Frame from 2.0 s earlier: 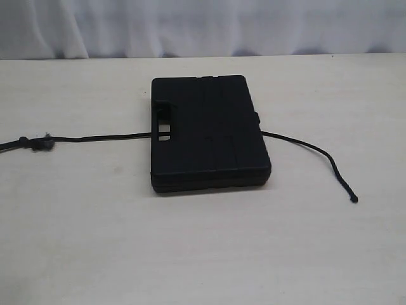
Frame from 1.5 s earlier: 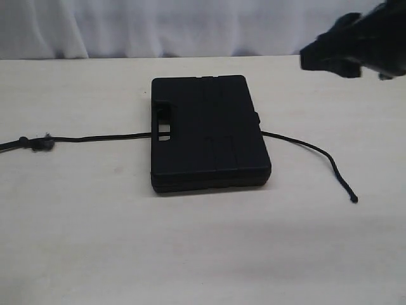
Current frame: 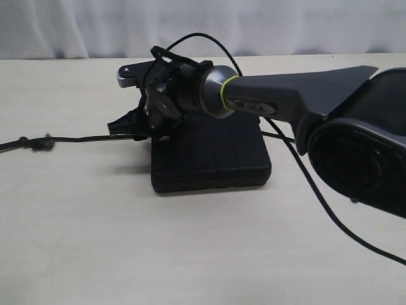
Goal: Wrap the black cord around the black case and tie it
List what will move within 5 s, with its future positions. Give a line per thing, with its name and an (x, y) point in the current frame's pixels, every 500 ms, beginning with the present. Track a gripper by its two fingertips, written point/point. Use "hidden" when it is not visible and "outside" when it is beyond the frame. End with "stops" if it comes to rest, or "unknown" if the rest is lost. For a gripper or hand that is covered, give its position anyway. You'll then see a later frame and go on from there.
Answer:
black plastic case: (208, 132) (209, 132) (210, 132) (206, 127) (201, 122) (195, 117) (204, 120) (215, 117) (223, 116) (226, 116) (229, 115)
robot's right gripper: (138, 131)/(161, 126) (140, 128)/(163, 122) (148, 126)/(170, 120) (158, 129)/(167, 127) (161, 123)/(170, 120) (169, 69)/(179, 71) (177, 71)/(186, 75) (200, 68)/(209, 70) (213, 67)/(229, 69) (217, 67)/(232, 67) (220, 68)/(242, 69)

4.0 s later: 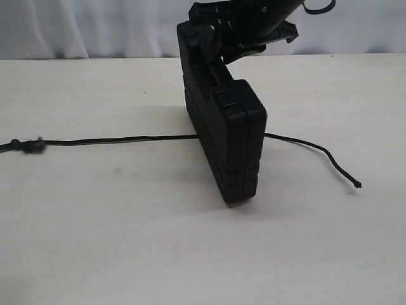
black plastic case: (223, 116) (226, 116) (229, 115) (232, 114) (231, 114) (231, 114) (233, 114) (233, 114) (232, 113) stops
robot's right gripper: (211, 67)/(227, 69) (217, 67)/(232, 67) (220, 68)/(242, 69) (223, 68)/(245, 69) (222, 70)/(243, 71) (217, 68)/(239, 71) (228, 68)/(250, 70) (225, 67)/(255, 70) (224, 60)/(254, 63) (225, 54)/(255, 57) (227, 55)/(256, 57)

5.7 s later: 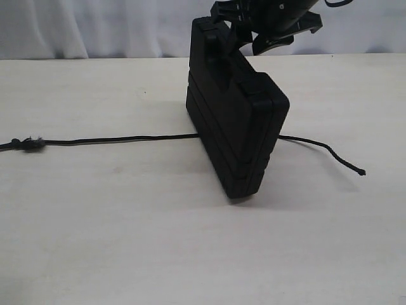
black plastic case: (235, 110) (235, 110) (235, 110) (235, 110) (235, 110) (235, 110) (237, 109) (238, 107) (239, 105) (232, 106) (225, 107)
robot's left gripper: outside outside outside outside (167, 23)/(167, 23) (262, 71)/(262, 71) (265, 83)/(265, 83) (261, 91)/(261, 91) (237, 98)/(237, 98) (221, 86)/(221, 86) (245, 103)/(245, 103)
robot's right gripper: (228, 54)/(254, 56) (228, 54)/(254, 56) (228, 54)/(254, 56) (228, 54)/(254, 56) (228, 54)/(254, 56) (228, 54)/(254, 56) (228, 54)/(254, 56) (229, 55)/(254, 57) (234, 56)/(245, 57) (235, 50)/(243, 54) (226, 51)/(232, 54)

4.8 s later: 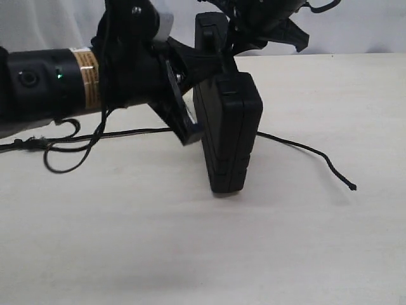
robot's left gripper: (219, 67)/(219, 67) (242, 101)/(242, 101) (230, 89)/(230, 89) (230, 92)/(230, 92) (229, 93)/(229, 93) (228, 92)/(228, 92) (228, 92)/(228, 92) (228, 92)/(228, 92) (229, 93)/(229, 93) (115, 57)/(115, 57) (111, 58)/(111, 58)
robot's right gripper: (226, 50)/(233, 54) (226, 51)/(232, 54) (226, 51)/(232, 54) (226, 51)/(232, 54) (218, 49)/(238, 58) (219, 39)/(241, 48) (207, 47)/(229, 57) (208, 63)/(229, 70) (212, 62)/(226, 67) (217, 64)/(231, 68) (222, 65)/(236, 68)

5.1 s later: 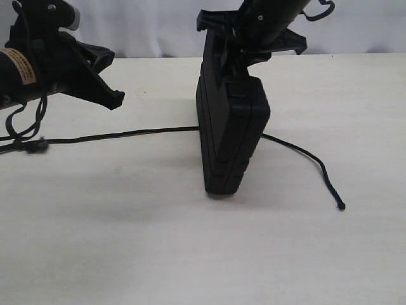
robot's left gripper: (111, 58)/(111, 58) (111, 58)/(111, 58) (110, 58)/(110, 58) (110, 58)/(110, 58) (110, 58)/(110, 58) (101, 69)/(101, 69) (36, 14)/(36, 14) (24, 112)/(36, 128) (25, 129)/(35, 158) (24, 128)/(41, 152) (30, 161)/(32, 163)
robot's right gripper: (223, 65)/(236, 68) (224, 56)/(242, 60) (226, 58)/(243, 61) stops

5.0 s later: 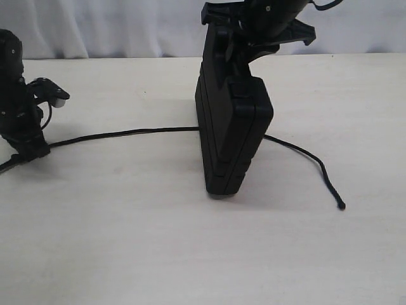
black cord: (149, 135) (174, 162) (183, 163) (183, 163) (183, 163) (184, 164) (193, 162) (205, 139) (207, 110) (208, 114) (206, 122)
robot's left gripper: (30, 161)/(32, 163) (104, 163)/(120, 159) (99, 147)/(115, 150) (114, 134)/(116, 147) (127, 152)/(111, 167) (118, 163)/(100, 175) (118, 175)/(117, 176) (128, 128)/(128, 128) (144, 59)/(144, 59) (143, 84)/(143, 85) (154, 97)/(154, 98)

